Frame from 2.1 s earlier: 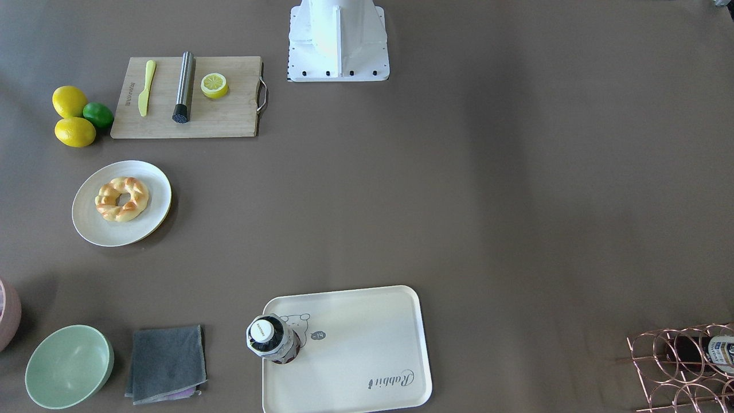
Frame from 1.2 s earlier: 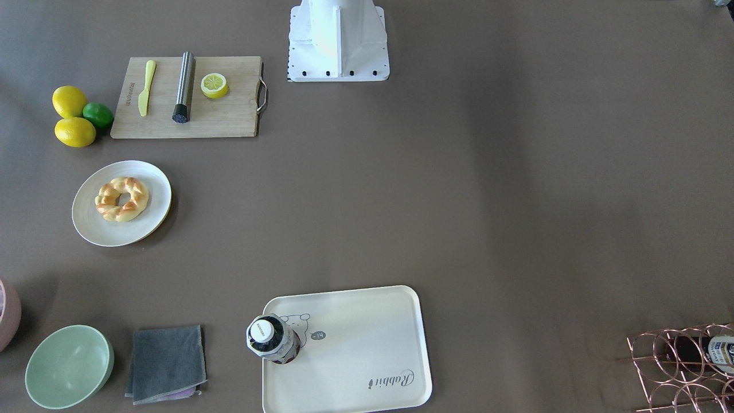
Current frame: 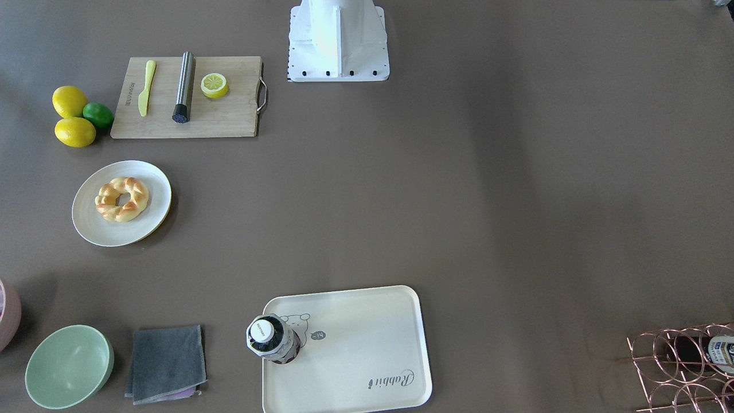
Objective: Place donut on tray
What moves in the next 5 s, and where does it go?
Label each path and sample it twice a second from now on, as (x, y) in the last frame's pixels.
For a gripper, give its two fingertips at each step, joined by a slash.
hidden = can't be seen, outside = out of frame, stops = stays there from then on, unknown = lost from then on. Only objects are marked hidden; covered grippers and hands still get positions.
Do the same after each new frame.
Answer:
white round plate: (122, 203) (122, 203) (122, 203) (122, 203) (122, 203) (122, 203) (122, 203) (147, 197) (177, 190) (212, 181) (267, 167)
golden twisted donut: (122, 198) (122, 198) (122, 198) (122, 198) (122, 198) (122, 198) (122, 198) (147, 191) (177, 183) (211, 173) (264, 160)
robot's left gripper: outside outside outside outside outside outside outside/(733, 84) outside/(731, 83) outside/(720, 85) (677, 130)/(641, 121) (535, 152)/(499, 146)
robot's right gripper: outside outside outside (1, 154)/outside (77, 195)/(41, 198) (93, 206)/(61, 207) (89, 210)/(68, 210) (89, 214)/(87, 214) (119, 205)/(118, 205) (169, 176)/(168, 176) (223, 160)/(221, 160)

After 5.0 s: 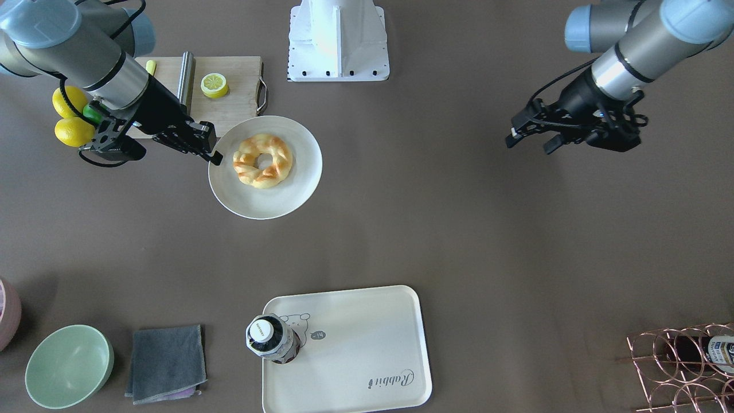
white round plate: (265, 168) (284, 162) (302, 157) (321, 151) (333, 144) (340, 140) (340, 140) (341, 142) (352, 201) (362, 261) (369, 311)
golden twisted donut: (263, 161) (281, 156) (298, 150) (316, 145) (329, 139) (336, 135) (337, 135) (339, 137) (345, 198) (352, 260) (357, 313)
robot's left gripper: (549, 152)/(513, 145) (449, 145)/(414, 142) (411, 138)/(375, 137) (403, 137)/(368, 137) (402, 137)/(369, 138) (401, 138)/(371, 139) (390, 139)/(378, 139) (385, 141)/(383, 141) (389, 150)/(387, 150) (405, 216)/(403, 217) (408, 295)/(407, 296)
robot's right gripper: (218, 162)/(216, 162) (255, 153)/(253, 153) (266, 152)/(265, 152) (276, 145)/(274, 145) (291, 136)/(289, 136) (296, 133)/(294, 133) (297, 132)/(295, 132) (298, 131)/(296, 131) (306, 121)/(286, 123) (294, 124)/(259, 125) (266, 130)/(232, 129)

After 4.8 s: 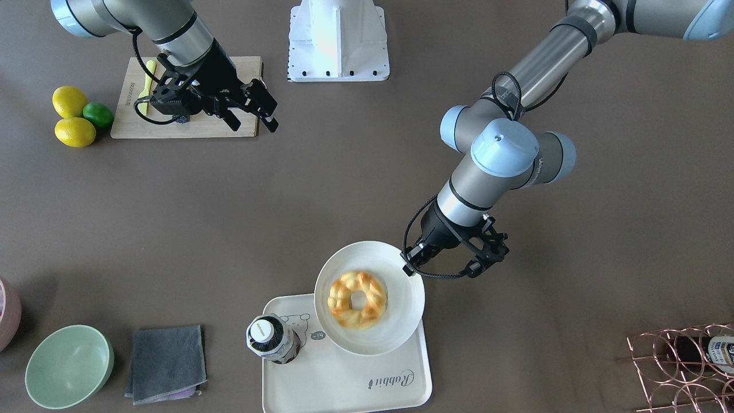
white round plate: (369, 298) (369, 335) (369, 357) stops
golden twisted donut: (357, 299) (357, 338) (358, 361) stops
robot's left gripper: (409, 270)/(407, 271) (403, 318)/(402, 319) (402, 326)/(401, 327) (406, 307)/(388, 324) (468, 246)/(446, 259) (598, 213)/(572, 211) (696, 185)/(666, 176) outside outside outside outside
robot's right gripper: (275, 129)/(240, 128) (260, 133)/(226, 131) (256, 135)/(222, 133) (252, 135)/(218, 133) (206, 144)/(170, 143) (104, 157)/(62, 157) outside outside outside outside outside

